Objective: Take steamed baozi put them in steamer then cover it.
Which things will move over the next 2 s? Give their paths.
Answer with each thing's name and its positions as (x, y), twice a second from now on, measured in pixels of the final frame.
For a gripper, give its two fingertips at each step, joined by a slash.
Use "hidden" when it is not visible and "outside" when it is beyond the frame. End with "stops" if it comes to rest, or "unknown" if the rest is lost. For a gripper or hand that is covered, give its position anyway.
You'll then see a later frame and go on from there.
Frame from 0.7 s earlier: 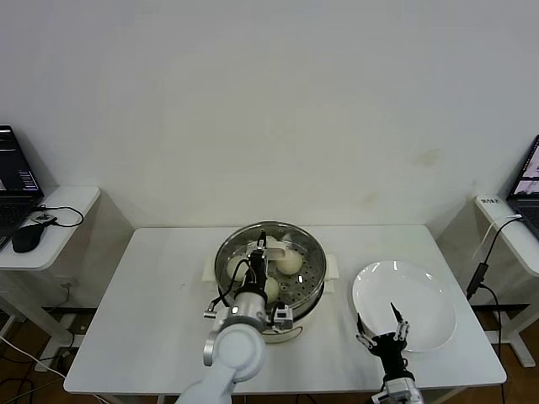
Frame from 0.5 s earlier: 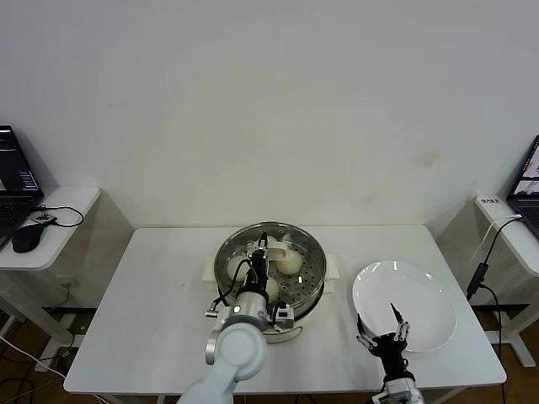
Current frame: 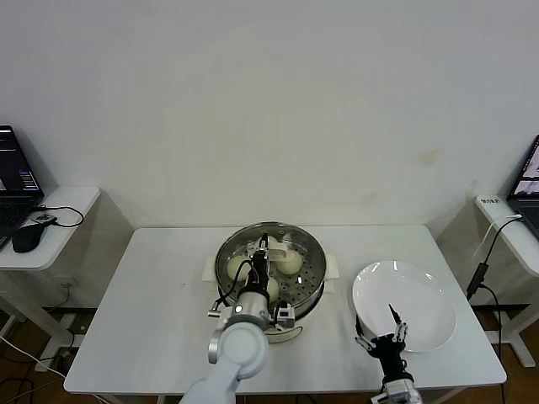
robot's left gripper: (270, 234)/(270, 236) (268, 232)/(269, 242) (247, 241)/(257, 266) (195, 285)/(232, 304) (150, 321)/(192, 324)
robot's right gripper: (394, 306)/(362, 314) (392, 307)/(361, 316) (393, 310)/(361, 319) (403, 312)/(370, 322) (401, 327)/(367, 338)

